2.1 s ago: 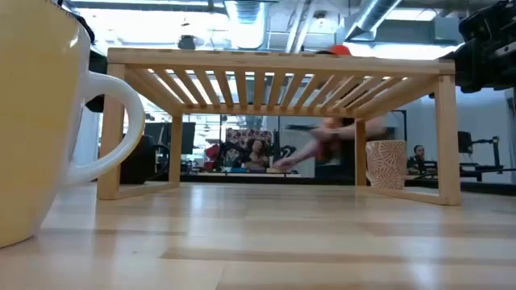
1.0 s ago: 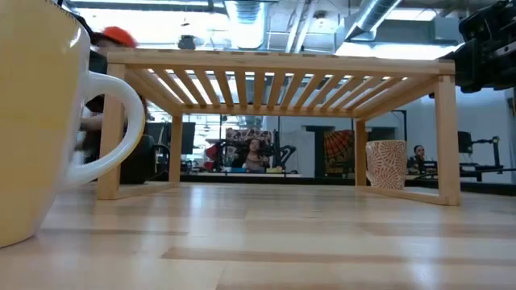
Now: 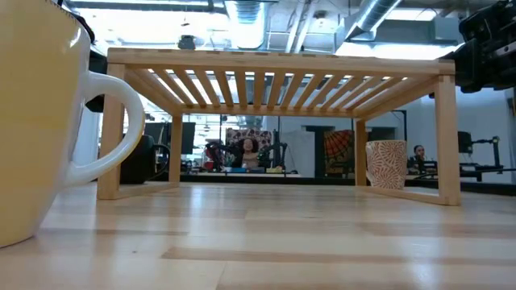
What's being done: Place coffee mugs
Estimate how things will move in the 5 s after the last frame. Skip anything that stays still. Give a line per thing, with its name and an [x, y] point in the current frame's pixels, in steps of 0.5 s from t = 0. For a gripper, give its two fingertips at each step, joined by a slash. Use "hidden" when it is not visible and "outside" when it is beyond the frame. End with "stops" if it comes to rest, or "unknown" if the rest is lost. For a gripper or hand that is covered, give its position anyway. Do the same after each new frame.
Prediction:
black mug: [139, 160] [139, 160] [139, 160] [139, 160] [139, 160] [139, 160] [139, 160] [139, 160] [139, 160] [138, 160] [125, 159]
robot's left gripper: [136, 62]/[136, 62] [136, 62]/[136, 62] [136, 62]/[136, 62] [136, 62]/[136, 62] [136, 62]/[136, 62] [138, 62]/[138, 62] [145, 51]/[145, 51] [145, 68]/[148, 67] [141, 115]/[147, 113] [137, 131]/[142, 129] [124, 139]/[130, 138]

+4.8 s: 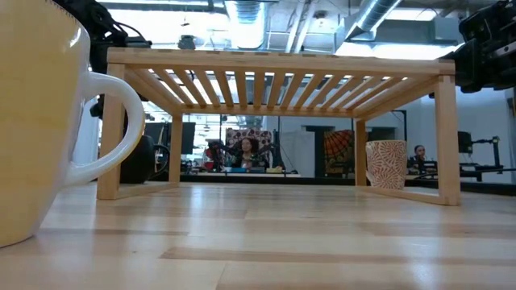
black mug: [138, 160] [105, 159] [124, 105] [165, 49] [178, 45] [183, 53] [188, 61] stops
robot's left gripper: [131, 133]/[136, 132] [122, 138]/[126, 138] [145, 91]/[145, 91] [182, 19]/[182, 19] [201, 24]/[201, 24] [200, 33]/[201, 31] [202, 40]/[203, 36] [209, 31]/[210, 21] outside outside outside

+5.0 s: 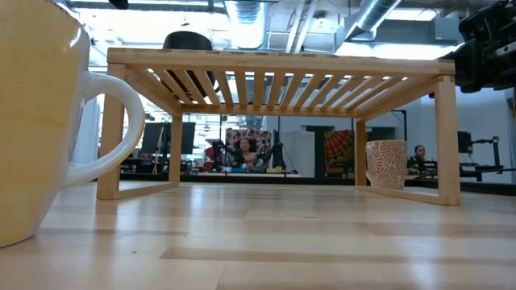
red and white patterned mug: [386, 164] [386, 164] [386, 164] [386, 164] [386, 164] [386, 164] [388, 163] [374, 112] [337, 84] [295, 64] [261, 50]
robot's right gripper: [408, 70]/[406, 72] [408, 71]/[405, 72] [408, 22]/[407, 25] [395, 84]/[397, 85] [398, 127]/[415, 131] [389, 143]/[406, 147] [396, 154]/[404, 155] [386, 108]/[388, 109] [342, 39]/[344, 40] [287, 19]/[288, 21] [270, 54]/[271, 55]

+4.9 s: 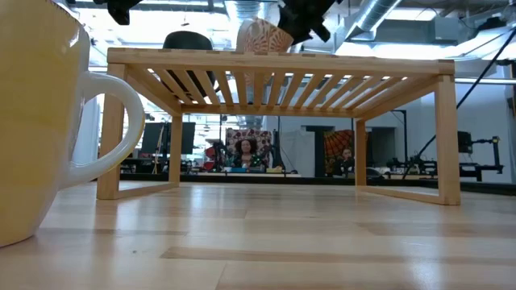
red and white patterned mug: [261, 48] [260, 55] [259, 62] [256, 62] [258, 60] [264, 48] [269, 50] [266, 48] [265, 48] [265, 48] [261, 56]
robot's right gripper: [271, 50]/[272, 50] [268, 58]/[271, 60] [266, 58]/[269, 60] [260, 52]/[264, 54] [265, 57]/[268, 60] [267, 47]/[270, 50] [272, 50]/[274, 54] [266, 46]/[269, 50] [266, 47]/[269, 51] [266, 47]/[269, 51] [264, 43]/[270, 52]

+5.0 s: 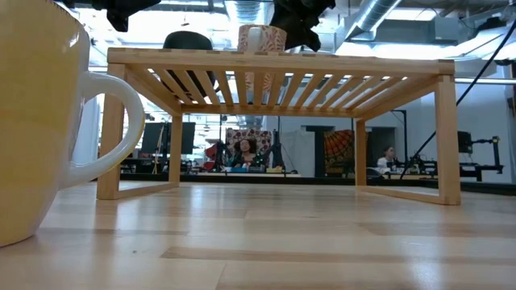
red and white patterned mug: [261, 56] [260, 58] [259, 60] [259, 61] [259, 61] [259, 61] [258, 62] [256, 63] [253, 64] stops
robot's right gripper: [264, 43]/[270, 52] [263, 43]/[269, 52] [261, 43]/[268, 52] [263, 39]/[269, 47] [284, 18]/[288, 27] [287, 39]/[291, 50] [275, 64]/[275, 64] stops

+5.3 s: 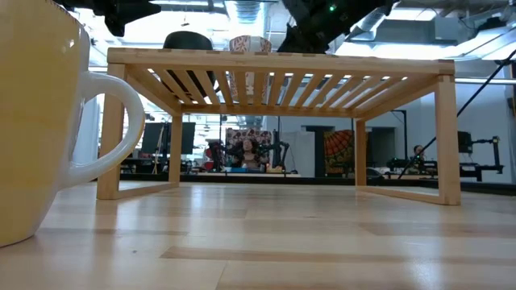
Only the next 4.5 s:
robot's left gripper: outside outside outside outside outside outside outside [79, 55]/[63, 42] [47, 102]/[29, 93] [47, 117]/[29, 110]
robot's right gripper: [270, 65]/[270, 65] [268, 64]/[268, 64] [286, 83]/[286, 83] [308, 56]/[308, 56] [332, 41]/[333, 42] [329, 42]/[331, 44] [325, 37]/[331, 47] [323, 58]/[330, 65] [322, 68]/[329, 74] [321, 69]/[329, 75]

